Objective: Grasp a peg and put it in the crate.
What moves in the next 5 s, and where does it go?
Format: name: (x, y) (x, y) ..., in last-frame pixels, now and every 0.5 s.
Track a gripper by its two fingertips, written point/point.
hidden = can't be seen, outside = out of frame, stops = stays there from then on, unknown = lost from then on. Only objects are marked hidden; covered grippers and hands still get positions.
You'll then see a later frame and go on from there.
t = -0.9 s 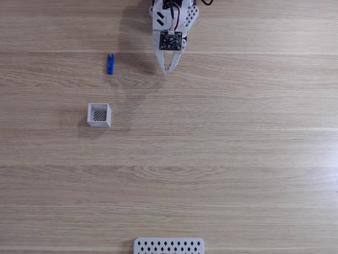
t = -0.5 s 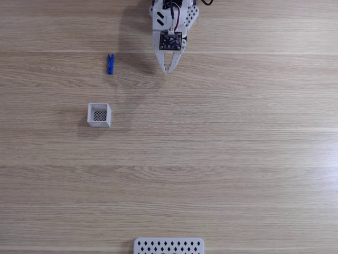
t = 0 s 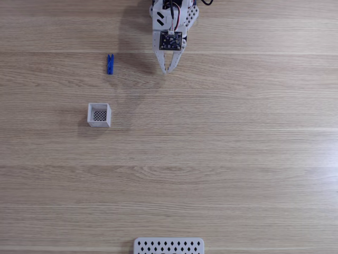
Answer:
blue clothes peg: (110, 64) (110, 64) (110, 64) (110, 64) (110, 64) (110, 64) (110, 64) (110, 64) (110, 64) (99, 70) (89, 87)
gripper: (166, 70)/(166, 70) (166, 70)/(166, 70) (166, 70)/(166, 70) (166, 70)/(166, 70) (166, 70)/(166, 70) (162, 66)/(162, 66) (118, 56)/(118, 56) (108, 55)/(118, 55) (101, 63)/(113, 64) (100, 64)/(103, 64) (81, 91)/(84, 92)

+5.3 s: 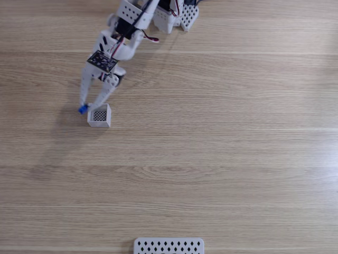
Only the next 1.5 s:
blue clothes peg: (84, 109) (89, 112) (91, 113) (100, 115)
gripper: (86, 108)/(89, 109) (90, 111)/(93, 113) (90, 111)/(94, 114) (91, 111)/(91, 111)

